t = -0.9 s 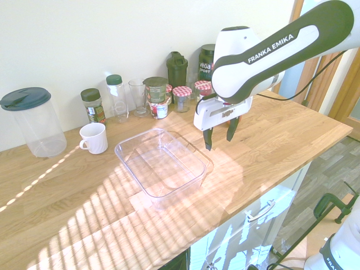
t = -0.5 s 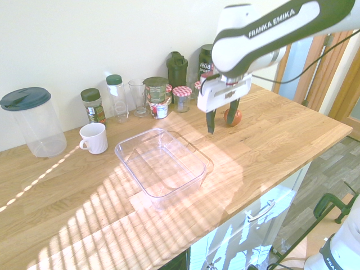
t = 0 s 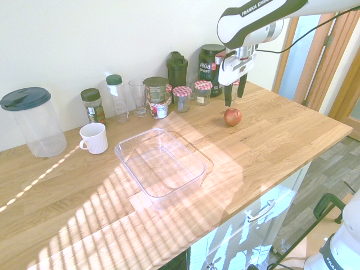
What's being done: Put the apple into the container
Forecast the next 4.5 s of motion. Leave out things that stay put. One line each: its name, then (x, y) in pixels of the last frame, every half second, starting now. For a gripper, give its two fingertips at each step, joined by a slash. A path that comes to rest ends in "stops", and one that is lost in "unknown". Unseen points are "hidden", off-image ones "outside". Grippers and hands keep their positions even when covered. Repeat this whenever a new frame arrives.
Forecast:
red apple: (232, 117) (232, 117) (232, 117) (231, 117) (215, 119) (180, 128) (162, 143) (160, 155) stops
robot gripper: (228, 106)/(240, 97) (229, 114)/(240, 106) (229, 122)/(240, 114) (229, 126)/(239, 120) (213, 129)/(224, 122) (178, 142)/(191, 131) (159, 158)/(173, 145) (158, 170)/(171, 156) (156, 167)/(170, 153) (151, 157)/(168, 142)

